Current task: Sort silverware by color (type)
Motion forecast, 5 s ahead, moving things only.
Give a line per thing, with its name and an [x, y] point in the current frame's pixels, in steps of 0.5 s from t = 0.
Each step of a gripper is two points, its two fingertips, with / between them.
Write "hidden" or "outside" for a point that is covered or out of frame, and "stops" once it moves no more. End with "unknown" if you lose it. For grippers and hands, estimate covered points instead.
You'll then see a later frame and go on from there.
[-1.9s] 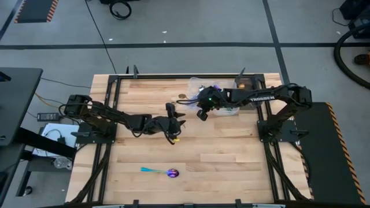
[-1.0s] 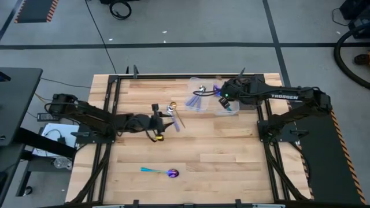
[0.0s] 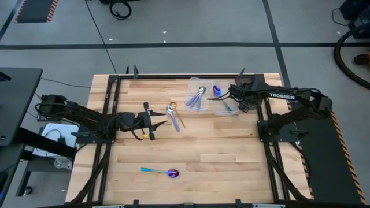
iridescent rainbow spoon: [161, 171] [161, 171] [161, 171] [161, 171] [161, 171] [161, 171] [161, 171] [161, 171] [166, 163] [171, 154] [176, 144]
robot's left gripper: [166, 114]/[168, 121] [166, 115]/[168, 121] [166, 114]/[167, 119] [163, 123]/[164, 128] [157, 148]/[157, 154] [160, 161]/[160, 167] [163, 170]/[163, 176] [161, 171]/[161, 174] [165, 165]/[165, 166] [171, 150]/[171, 151] [179, 142]/[179, 143]
robot's right gripper: [253, 97]/[253, 96] [249, 98]/[251, 95] [248, 98]/[250, 95] [240, 93]/[242, 91] [217, 99]/[219, 96] [206, 113]/[207, 110] [205, 119]/[206, 116] [206, 124]/[207, 121] [207, 126]/[208, 123] [209, 125]/[209, 122] [211, 122]/[212, 119]

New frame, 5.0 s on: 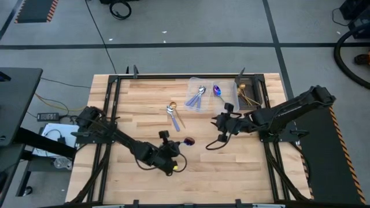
iridescent rainbow spoon: [176, 144] [188, 131] [197, 118] [202, 110] [204, 112] [205, 113] [206, 111] [207, 109] [214, 102] [223, 97] [223, 96]
robot's left gripper: [179, 142]/[179, 143] [191, 131]/[191, 132] [201, 117]/[201, 118] [207, 110]/[207, 111] [208, 114]/[208, 115] [206, 110]/[206, 111] [208, 110]/[208, 111] [207, 104]/[207, 106] [201, 96]/[203, 101] [192, 104]/[193, 109] [189, 112]/[190, 117]
robot's right gripper: [211, 122]/[212, 119] [217, 113]/[218, 110] [219, 114]/[221, 111] [214, 110]/[216, 107] [211, 115]/[212, 109] [205, 116]/[207, 108] [200, 111]/[201, 106] [201, 107]/[201, 106] [211, 98]/[211, 97] [224, 98]/[224, 97] [226, 102]/[226, 101]

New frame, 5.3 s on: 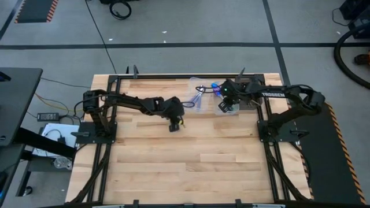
silver spoon with lavender handle: [173, 118] [173, 118] [173, 118] [173, 118] [173, 118] [174, 118] [175, 119] [179, 119] [184, 117] [190, 105] [196, 93]
robot's left gripper: [182, 116]/[182, 120] [175, 115]/[173, 120] [175, 114]/[173, 118] [174, 114]/[173, 117] [173, 115]/[170, 118] [172, 116]/[169, 119] [170, 118]/[169, 118] [177, 117]/[177, 117] [182, 115]/[181, 115] [190, 106]/[190, 106] [195, 94]/[195, 94]
robot's right gripper: [225, 102]/[227, 100] [222, 102]/[226, 97] [219, 99]/[222, 95] [223, 97]/[227, 94] [222, 94]/[226, 90] [218, 103]/[222, 99] [214, 112]/[216, 107] [212, 113]/[215, 108] [212, 113]/[215, 107] [215, 107]/[219, 102] [216, 109]/[219, 105]

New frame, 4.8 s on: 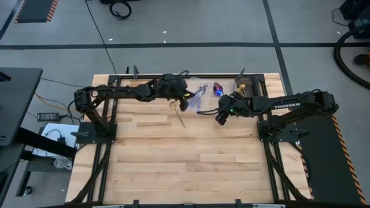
gold spoon: [177, 114] [177, 114] [177, 114] [177, 114] [177, 114] [177, 114] [177, 114] hidden hidden hidden [196, 106]
robot's left gripper: [194, 95]/[194, 95] [197, 96]/[197, 96] [194, 98]/[194, 98] [192, 99]/[194, 102] [186, 112]/[184, 116] [182, 114]/[180, 118] [178, 112]/[176, 116] [171, 114]/[170, 115] [175, 115]/[175, 115] [185, 111]/[185, 111] [194, 104]/[194, 105]
robot's right gripper: [216, 109]/[219, 104] [216, 111]/[219, 106] [215, 113]/[218, 108] [215, 113]/[218, 108] [215, 112]/[218, 108] [215, 112]/[218, 107] [213, 112]/[216, 107] [213, 112]/[216, 107] [214, 114]/[216, 109] [214, 113]/[217, 108] [209, 113]/[212, 108]

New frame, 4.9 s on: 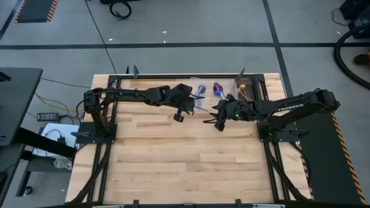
gold spoon: [195, 107] [199, 102] [201, 98] [202, 97] [202, 96] [207, 92] hidden hidden hidden hidden [247, 95]
robot's left gripper: [193, 106]/[193, 107] [197, 100]/[197, 101] [199, 96]/[199, 97] [200, 96]/[200, 96] [200, 95]/[200, 96] [201, 97]/[201, 102] [199, 111]/[198, 115] [190, 112]/[190, 115] [175, 113]/[175, 115] [164, 112]/[165, 115] [156, 109]/[157, 111]
robot's right gripper: [210, 113]/[212, 108] [207, 110]/[210, 104] [207, 104]/[208, 101] [207, 100]/[207, 100] [207, 100]/[207, 100] [213, 97]/[214, 97] [238, 92]/[238, 92] [247, 92]/[247, 92] [247, 95]/[248, 94] [241, 95]/[247, 91] [213, 102]/[215, 97]

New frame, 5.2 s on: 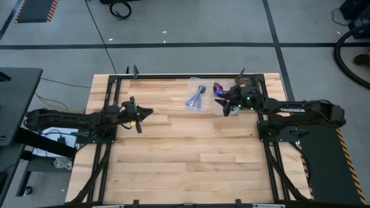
robot's left gripper: [153, 109]/[154, 111] [148, 109]/[148, 110] [145, 108]/[146, 109] stops
robot's right gripper: [214, 100]/[216, 96] [226, 96]/[227, 94] [230, 94]/[232, 93] [235, 87]/[236, 86] stops

